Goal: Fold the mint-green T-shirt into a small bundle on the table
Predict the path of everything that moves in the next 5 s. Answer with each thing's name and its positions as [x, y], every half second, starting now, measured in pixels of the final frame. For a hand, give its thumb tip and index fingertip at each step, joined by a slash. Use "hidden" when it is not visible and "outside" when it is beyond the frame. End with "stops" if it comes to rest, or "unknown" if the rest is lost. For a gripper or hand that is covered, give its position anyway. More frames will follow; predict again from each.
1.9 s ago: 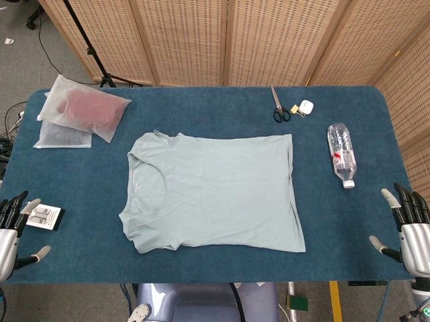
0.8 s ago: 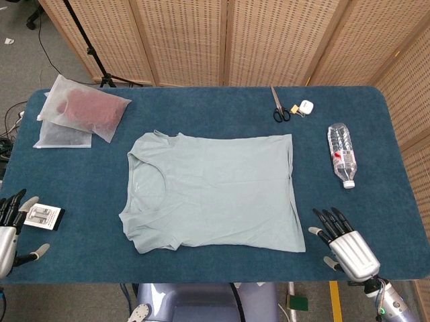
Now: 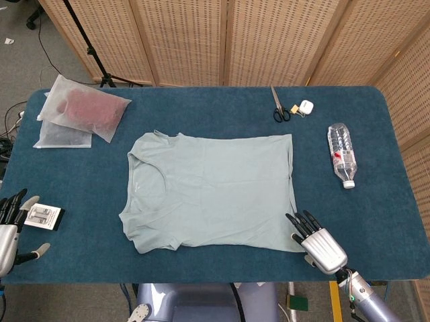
mint-green T-shirt: [212, 192] [212, 192] [212, 192] [212, 192] [212, 192] [212, 192] [212, 192] [212, 192] [212, 192] [212, 193] [209, 202]
left robot hand: [49, 244]/[38, 197] [50, 243]/[39, 197] [50, 244]/[40, 197] [52, 244]/[43, 197] [63, 246]/[58, 202] [100, 252]/[108, 225] [130, 251]/[139, 232] [140, 247]/[148, 234] [140, 246]/[142, 240] [135, 253]/[138, 246] [129, 270]/[132, 265]
right robot hand: [306, 256]/[292, 236] [300, 252]/[288, 235] [298, 246]/[290, 233] [300, 247]/[294, 239] [299, 249]/[294, 242] [298, 249]/[294, 242] [299, 247]/[295, 241] [300, 246]/[296, 240] [300, 246]/[296, 240] [299, 252]/[295, 246] [296, 269]/[292, 263]

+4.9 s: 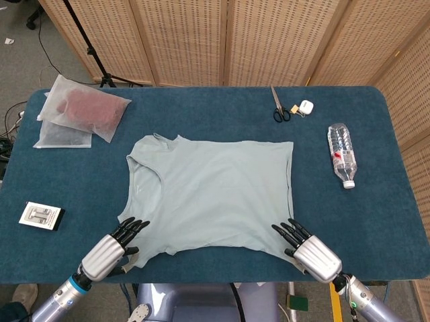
mint-green T-shirt: [210, 198] [208, 220] [207, 234] [207, 237] [207, 229] [207, 217] [205, 210] [204, 208] stops
left robot hand: [131, 265]/[134, 260] [123, 292]/[127, 285] [118, 309]/[123, 302] [117, 308]/[122, 301] [120, 281]/[123, 275] [123, 237]/[126, 230] [124, 209]/[126, 201] [126, 201]/[128, 194] [130, 198]/[130, 191] [128, 194]/[129, 187] [128, 190]/[129, 183]
right robot hand: [296, 264]/[291, 258] [300, 289]/[294, 283] [306, 306]/[300, 300] [309, 305]/[302, 299] [307, 278]/[302, 270] [300, 235]/[295, 227] [291, 207]/[286, 197] [286, 195]/[280, 185] [286, 190]/[275, 167] [295, 190]/[285, 153] [319, 212]/[314, 167]

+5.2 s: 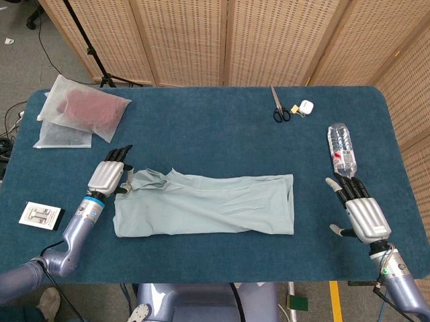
left robot hand: [129, 188]/[130, 182] [127, 184]/[127, 178] [126, 184]/[126, 164] [122, 192]/[126, 151] [109, 203]/[115, 168] [110, 206]/[116, 184] [114, 206]/[120, 188] [119, 203]/[125, 187] [124, 200]/[129, 187] [126, 197]/[129, 190] [126, 195]/[128, 191]

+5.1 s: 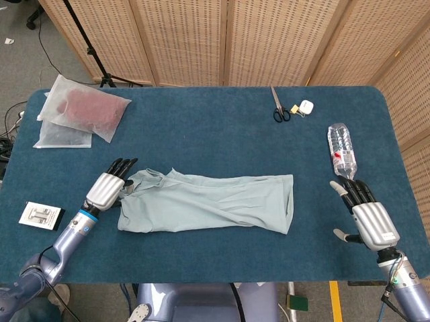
mint-green T-shirt: [205, 202] [202, 202] [185, 200] [155, 198] [122, 192] [95, 190] [93, 190] [111, 190] [126, 190] [133, 189] [134, 189]
small white and black box: [42, 216] [42, 216] [42, 216] [41, 216] [38, 215] [24, 219] [16, 221] stops
left robot hand: [126, 195]/[128, 191] [118, 195]/[121, 191] [97, 193]/[100, 188] [65, 186]/[68, 181] [30, 176]/[31, 170] [7, 174]/[7, 166] outside [56, 169]/[58, 161] [107, 172]/[112, 164] [141, 179]/[146, 172] [157, 185]/[169, 171]

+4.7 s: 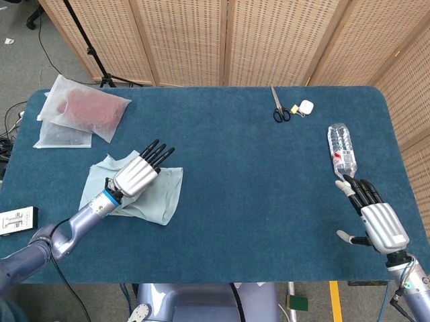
left robot hand: [150, 182]/[157, 176] [161, 187]/[177, 168] [170, 190]/[192, 161] [164, 191]/[183, 158] [139, 200]/[150, 168] [126, 203]/[132, 179] [134, 199]/[136, 184] [135, 204]/[139, 193] [145, 216]/[151, 206] [153, 225]/[159, 217] [157, 229]/[164, 225]

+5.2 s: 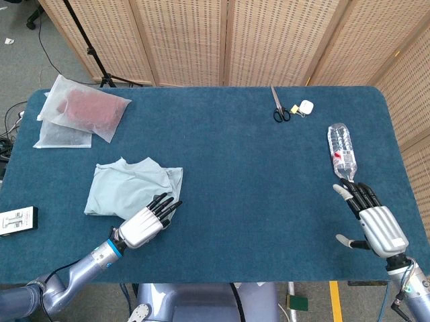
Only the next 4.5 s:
left robot hand: [159, 230]/[165, 227] [158, 233]/[166, 217] [152, 237]/[177, 207] [144, 211]/[161, 174] [146, 205]/[162, 168] [158, 203]/[175, 168] [169, 205]/[187, 171] [168, 204]/[185, 170] [156, 198]/[171, 161] [124, 196]/[128, 155]

